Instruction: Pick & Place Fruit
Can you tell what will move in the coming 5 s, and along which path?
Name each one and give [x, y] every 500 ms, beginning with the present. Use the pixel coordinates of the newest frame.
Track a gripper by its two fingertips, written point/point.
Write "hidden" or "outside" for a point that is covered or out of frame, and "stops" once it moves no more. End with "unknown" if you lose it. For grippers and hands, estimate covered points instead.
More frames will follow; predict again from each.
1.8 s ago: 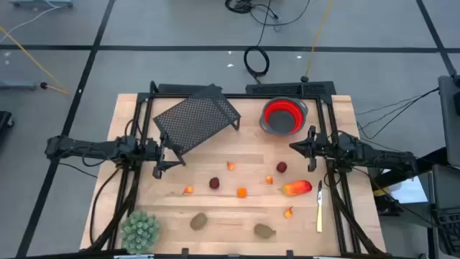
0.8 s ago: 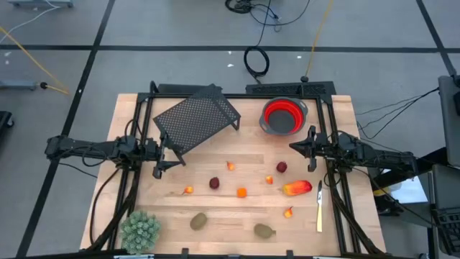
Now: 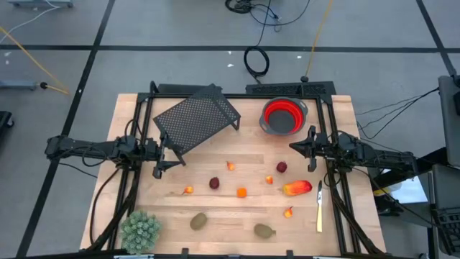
robot's right gripper: [289, 145]/[289, 145] [289, 145]/[289, 145] [289, 145]/[289, 145] [289, 145]/[289, 145] [290, 144]/[290, 144] [292, 136]/[292, 136] [296, 122]/[296, 122] [293, 114]/[293, 113] [301, 121]/[301, 121] [304, 125]/[304, 125] [306, 120]/[310, 120]

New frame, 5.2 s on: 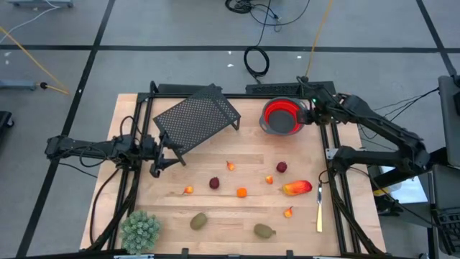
red and gray collapsible colander: [283, 117] [283, 117] [283, 117] [282, 111] [280, 100] [278, 90] [275, 91] [276, 103] [276, 109] [285, 122] [316, 133]
robot's left gripper: [183, 148]/[181, 161] [183, 147]/[181, 161] [183, 147]/[181, 161] [183, 147]/[181, 161] [183, 147]/[181, 161] [181, 145]/[179, 159] [178, 143]/[174, 156] [178, 142]/[172, 154] [178, 142]/[172, 154] [178, 140]/[173, 152] [178, 136]/[174, 147]
robot's right gripper: [304, 120]/[311, 121] [300, 121]/[311, 123] [295, 125]/[304, 127] [298, 120]/[301, 121] [298, 118]/[298, 118] [290, 97]/[290, 97] [290, 82]/[290, 82] [291, 87]/[291, 87] [293, 88]/[293, 88] [294, 97]/[294, 97] [313, 104]/[313, 104]

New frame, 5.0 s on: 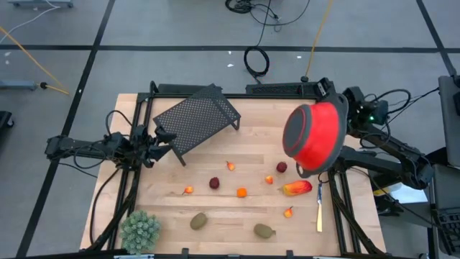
red and gray collapsible colander: [316, 133] [280, 114] [257, 111] [243, 107] [245, 98] [246, 89] [246, 90] [245, 91] [244, 94] [243, 97] [241, 99]
robot's left gripper: [178, 136]/[174, 147] [177, 131]/[175, 141] [179, 124]/[180, 134] [192, 118]/[197, 128] [204, 107]/[213, 117] [215, 95]/[226, 106] [214, 88]/[226, 97] [213, 86]/[225, 94] [216, 87]/[228, 96] [220, 91]/[224, 94] [222, 93]/[222, 93]
robot's right gripper: [313, 104]/[313, 104] [287, 96]/[287, 96] [261, 104]/[261, 104] [259, 98]/[260, 98] [270, 83]/[270, 83] [272, 84]/[273, 84] [270, 87]/[270, 87] [269, 88]/[270, 88] [268, 90]/[269, 90] [266, 94]/[267, 93] [259, 99]/[263, 95]

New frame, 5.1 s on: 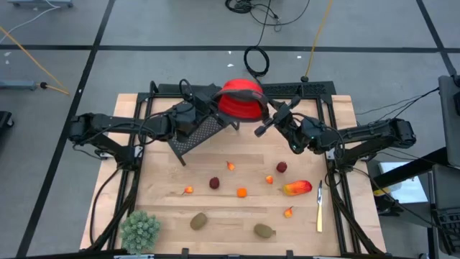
red and gray collapsible colander: [241, 100] [236, 96] [232, 95] [227, 97] [223, 103] [219, 111] [205, 121] [192, 126] [183, 123] [182, 126] [182, 127]
robot's left gripper: [222, 93]/[222, 93] [216, 88]/[216, 88] [214, 87]/[214, 87] [211, 89]/[211, 89] [209, 98]/[209, 98] [206, 112]/[206, 112] [187, 121]/[187, 121] [171, 121]/[171, 121] [165, 119]/[165, 119] [167, 124]/[167, 124] [167, 124]/[167, 124]
robot's right gripper: [257, 100]/[262, 96] [255, 102]/[264, 95] [266, 96]/[276, 90] [275, 93]/[278, 91] [274, 98]/[275, 98] [280, 123]/[280, 123] [290, 131]/[290, 131] stops

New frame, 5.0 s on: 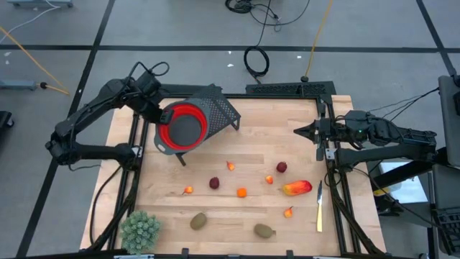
robot's left gripper: [167, 124]/[167, 124] [165, 121]/[165, 121] [166, 124]/[166, 124] [165, 123]/[165, 123] [164, 122]/[164, 122] [163, 122]/[165, 122] [160, 122]/[168, 123] [158, 120]/[167, 121] [150, 116]/[159, 116] [145, 116]/[152, 116] [144, 109]/[144, 109]

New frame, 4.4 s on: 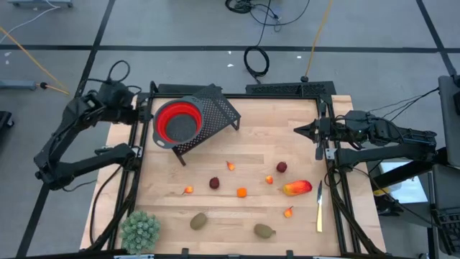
robot's left gripper: [145, 117]/[153, 116] [145, 109]/[145, 109] [151, 97]/[151, 97] [178, 100]/[178, 100] [204, 126]/[204, 126] [217, 160]/[217, 160] [213, 173]/[213, 173] [203, 183]/[203, 183] [189, 183]/[189, 183] [175, 181]/[175, 181] [171, 180]/[171, 180]
robot's right gripper: [293, 130]/[293, 130] [293, 130]/[293, 130] [290, 132]/[290, 132] [289, 132]/[289, 132] [289, 132]/[289, 132] [290, 134]/[290, 134] [290, 137]/[290, 137] [287, 135]/[287, 135] [282, 137]/[282, 137] [276, 145]/[276, 145] [270, 145]/[270, 145]

